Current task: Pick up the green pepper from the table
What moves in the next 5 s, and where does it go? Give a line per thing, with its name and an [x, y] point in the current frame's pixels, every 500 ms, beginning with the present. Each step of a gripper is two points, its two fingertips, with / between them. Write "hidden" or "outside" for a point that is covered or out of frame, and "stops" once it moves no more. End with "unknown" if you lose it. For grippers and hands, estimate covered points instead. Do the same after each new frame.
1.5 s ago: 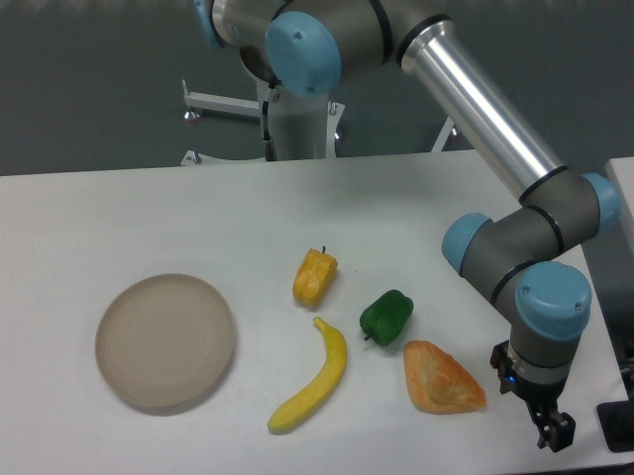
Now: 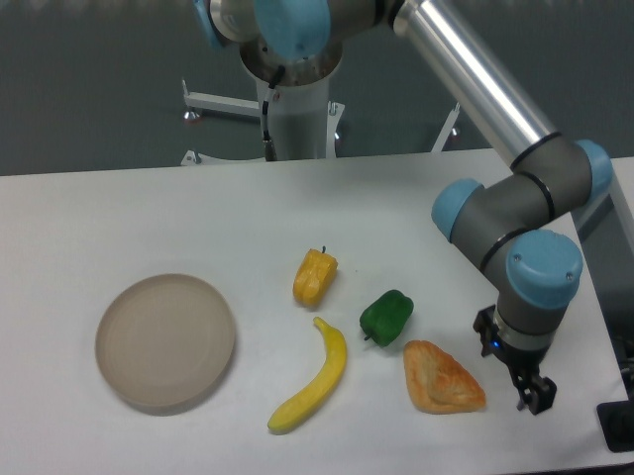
green bell pepper: [386, 318] [386, 318] [386, 318] [386, 318] [386, 318] [386, 318] [390, 317] [400, 317] [409, 317] [428, 314] [445, 312]
gripper: [524, 406]/[490, 357] [490, 346]/[452, 302] [449, 326]/[411, 286] [420, 329]/[383, 290] [415, 324]/[378, 285] [412, 330]/[373, 294] [413, 329]/[374, 293] [407, 324]/[379, 299] [413, 323]/[389, 301] [455, 319]/[426, 298] [472, 313]/[443, 293]

